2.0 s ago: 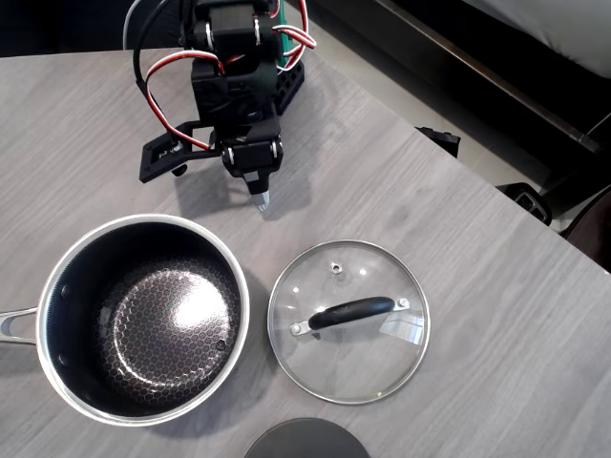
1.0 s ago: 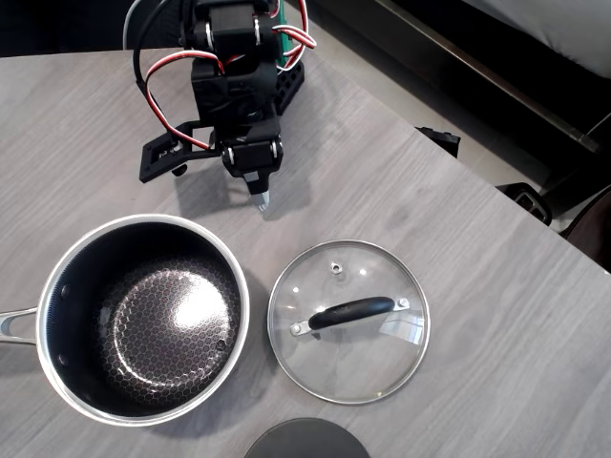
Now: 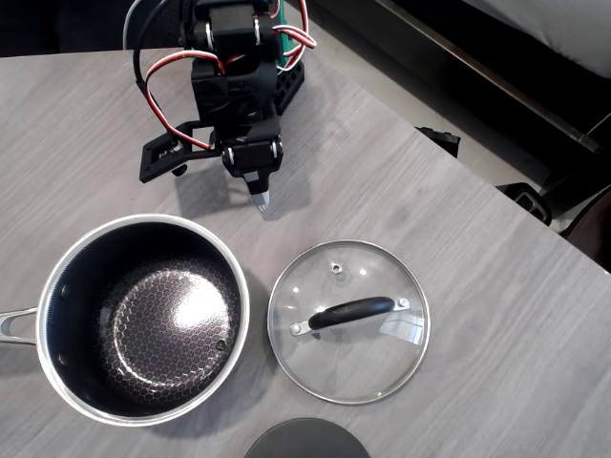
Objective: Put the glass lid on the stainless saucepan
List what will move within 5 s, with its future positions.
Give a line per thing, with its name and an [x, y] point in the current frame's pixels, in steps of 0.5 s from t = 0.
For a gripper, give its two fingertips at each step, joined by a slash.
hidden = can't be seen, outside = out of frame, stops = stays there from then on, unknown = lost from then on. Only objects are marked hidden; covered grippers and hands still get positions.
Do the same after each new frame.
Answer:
glass lid with black handle: [348, 322] [348, 322] [348, 322] [348, 322] [348, 322] [348, 322] [348, 322] [348, 322] [348, 322] [356, 308] [371, 306]
gripper: [261, 203]/[261, 203] [261, 203]/[261, 203] [258, 203]/[258, 203] [263, 202]/[263, 203] [260, 209]/[260, 209] [323, 201]/[323, 201] [365, 283]/[369, 295] [355, 305]/[368, 348] [357, 303]/[364, 325] [368, 298]/[369, 302] [403, 281]/[405, 284]

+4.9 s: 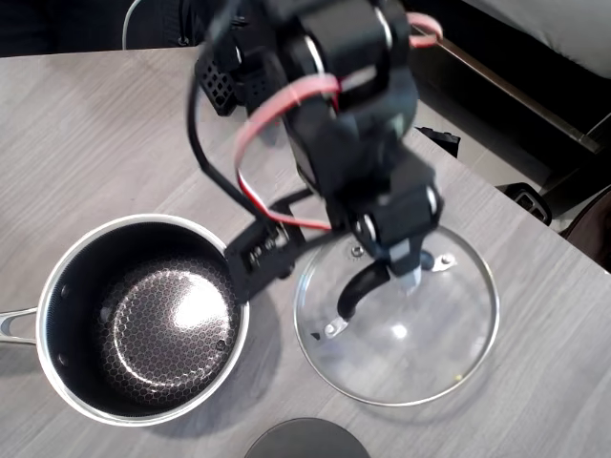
glass lid with black handle: [396, 309] [269, 293] [169, 282] [153, 303] [158, 313] [173, 310] [164, 318] [157, 319] [140, 311] [126, 308] [127, 310]
gripper: [405, 286]/[407, 289] [289, 292]/[290, 293] [141, 291]/[141, 292] [106, 326]/[106, 327] [140, 337]/[140, 338] [140, 340]/[141, 340] [152, 324]/[153, 325] [125, 317]/[126, 318] [113, 306]/[114, 307] [85, 292]/[86, 293] [86, 305]/[87, 305]

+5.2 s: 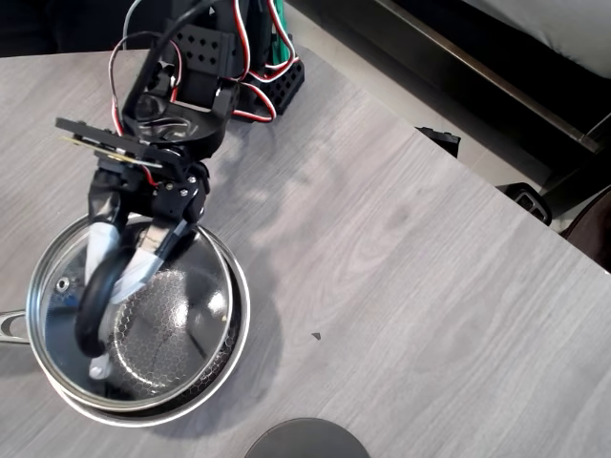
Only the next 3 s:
glass lid with black handle: [129, 311] [145, 320] stops
gripper: [95, 303]/[96, 304] [119, 308]/[121, 308] [107, 312]/[108, 312] [99, 317]/[111, 320] [57, 270]/[72, 274] [119, 247]/[120, 247] unknown

